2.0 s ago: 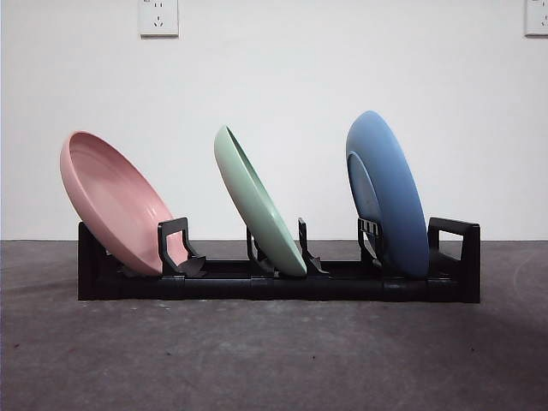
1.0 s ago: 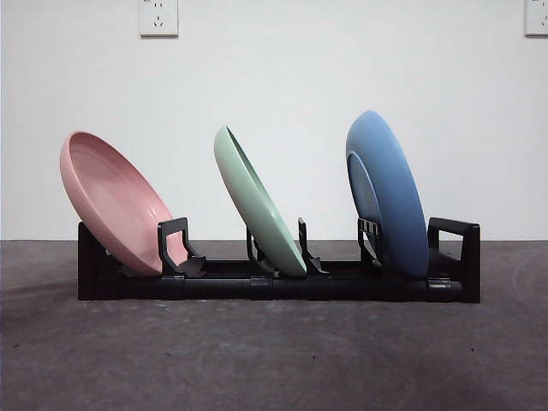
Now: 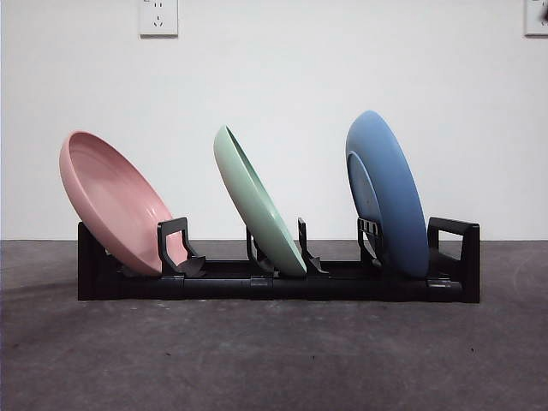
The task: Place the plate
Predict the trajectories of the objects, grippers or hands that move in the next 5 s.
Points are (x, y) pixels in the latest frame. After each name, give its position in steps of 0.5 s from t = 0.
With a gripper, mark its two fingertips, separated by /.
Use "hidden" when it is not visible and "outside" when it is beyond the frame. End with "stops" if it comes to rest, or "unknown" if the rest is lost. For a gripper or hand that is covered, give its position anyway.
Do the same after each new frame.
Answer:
blue plate: (388, 193) (388, 193) (388, 181) (387, 149) (415, 21) (546, 119) (435, 171) (299, 287) (265, 338) (265, 349) (265, 349)
right gripper: outside (393, 81)/(430, 113) (358, 110)/(387, 125) (362, 85)/(374, 87) outside outside (445, 151)/(462, 137) (275, 323)/(286, 300) (226, 387)/(257, 361) (219, 303)/(293, 299) (253, 12)/(309, 57)

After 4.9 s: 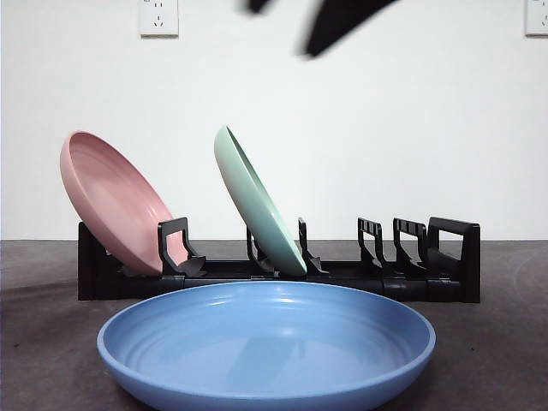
pink plate: (122, 204) (122, 204) (122, 204) (119, 203) (99, 126) (53, 88) (68, 97) (142, 277) (257, 324) (261, 332) (261, 332)
left gripper: outside outside (50, 145)/(105, 143) (66, 152)/(80, 153) (33, 89)/(44, 90) outside outside (24, 245)/(44, 241) (125, 301)/(142, 299) (100, 212)/(180, 182) outside

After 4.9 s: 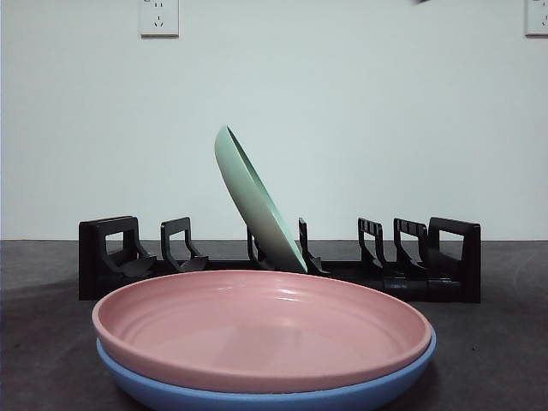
green plate: (259, 203) (259, 203) (259, 203) (256, 174) (301, 112) (288, 176) (259, 284) (256, 314) stops
right gripper: outside (216, 108)/(249, 131) (211, 138)/(234, 145) (213, 111)/(223, 111) (251, 34)/(261, 32) (224, 142)/(239, 130) (174, 301)/(196, 280) (214, 166)/(251, 165) (370, 30)/(411, 53) (518, 71)/(546, 98) outside

